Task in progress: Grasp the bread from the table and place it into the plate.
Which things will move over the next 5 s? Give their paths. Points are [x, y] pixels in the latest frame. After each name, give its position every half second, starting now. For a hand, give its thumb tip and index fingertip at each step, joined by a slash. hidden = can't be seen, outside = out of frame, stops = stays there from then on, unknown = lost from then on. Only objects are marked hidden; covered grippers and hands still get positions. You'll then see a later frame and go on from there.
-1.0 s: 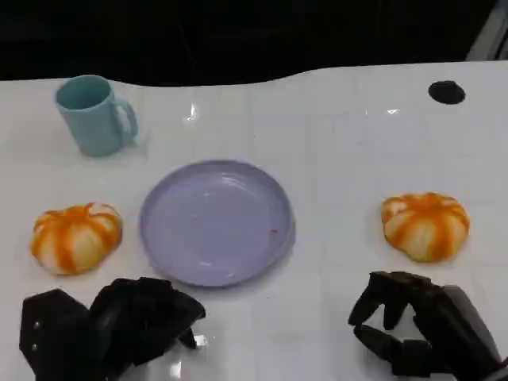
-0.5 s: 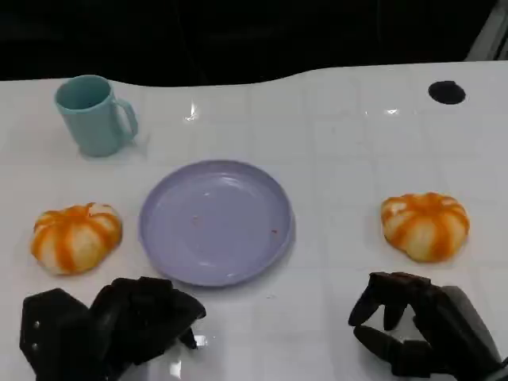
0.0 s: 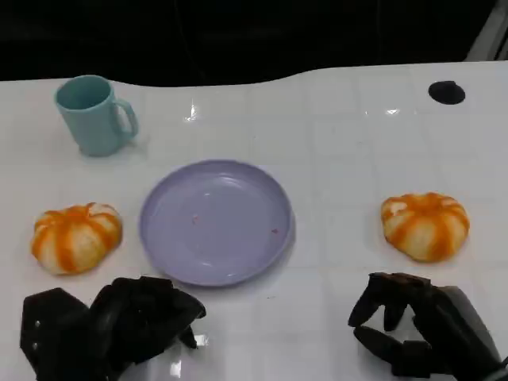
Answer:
orange-striped bread bun: [425, 226] [425, 226] [425, 226] [425, 226] [425, 226] [425, 226] [425, 226] [413, 216] [400, 205] [367, 195] [315, 199]
right black robot hand: [356, 330]/[351, 324] [358, 321]/[344, 307] [367, 300]/[349, 246] [394, 287]/[379, 197] [411, 275]/[398, 182] [422, 270]/[411, 183] [414, 272]/[402, 188] [402, 258]/[391, 193] [389, 243]/[379, 198] [359, 231]/[347, 199] [312, 234]/[298, 201]

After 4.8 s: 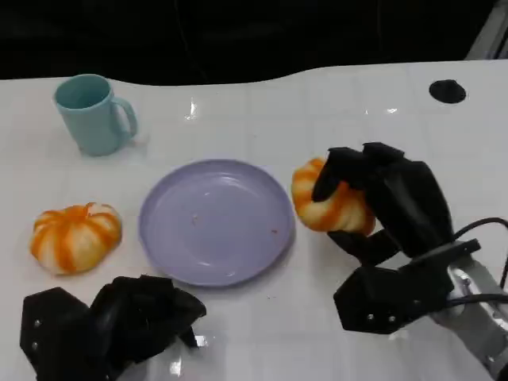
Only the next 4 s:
orange-striped bread bun: [333, 198] [288, 202] [248, 210] [216, 230] [204, 240] stops
left black robot hand: [195, 346]/[205, 313] [196, 345]/[205, 312] [198, 347]/[207, 316] [203, 349]/[211, 318] [205, 349]/[213, 318] [205, 349]/[213, 318] [206, 349]/[213, 318] [209, 350]/[216, 320] [204, 356]/[212, 325]
right black robot hand: [329, 233]/[316, 199] [286, 236]/[271, 203] [248, 243]/[227, 206] [216, 246]/[190, 188] [231, 258]/[205, 194] [275, 279]/[249, 224] [319, 300]/[294, 255] [365, 319]/[350, 311] [376, 335]/[365, 332]

